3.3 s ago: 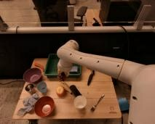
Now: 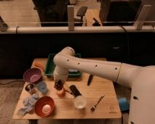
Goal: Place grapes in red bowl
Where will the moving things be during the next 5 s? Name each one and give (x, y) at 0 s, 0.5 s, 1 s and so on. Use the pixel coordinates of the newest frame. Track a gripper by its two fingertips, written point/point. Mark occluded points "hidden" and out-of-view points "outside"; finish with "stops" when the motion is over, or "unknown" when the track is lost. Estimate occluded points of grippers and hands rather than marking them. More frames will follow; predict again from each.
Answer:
bunch of dark grapes: (58, 83) (58, 83) (58, 83) (58, 83) (56, 85) (53, 89) (47, 95) (42, 101) (43, 102) (43, 103) (43, 105)
robot's right gripper: (58, 84)/(57, 84) (58, 84)/(57, 84) (58, 84)/(57, 84) (58, 84)/(57, 84) (58, 84)/(57, 84) (54, 90)/(52, 90) (47, 96)/(45, 96) (43, 102)/(42, 102) (43, 104)/(42, 104) (46, 103)/(38, 107) (51, 101)/(31, 108)

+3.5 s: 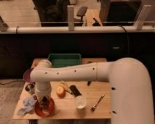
bunch of dark grapes: (42, 101) (43, 102) (43, 103) (43, 105) (44, 106) stops
robot's right gripper: (43, 102)/(42, 102) (43, 104)/(42, 104) (46, 103)/(38, 107) (51, 101)/(31, 108) stops

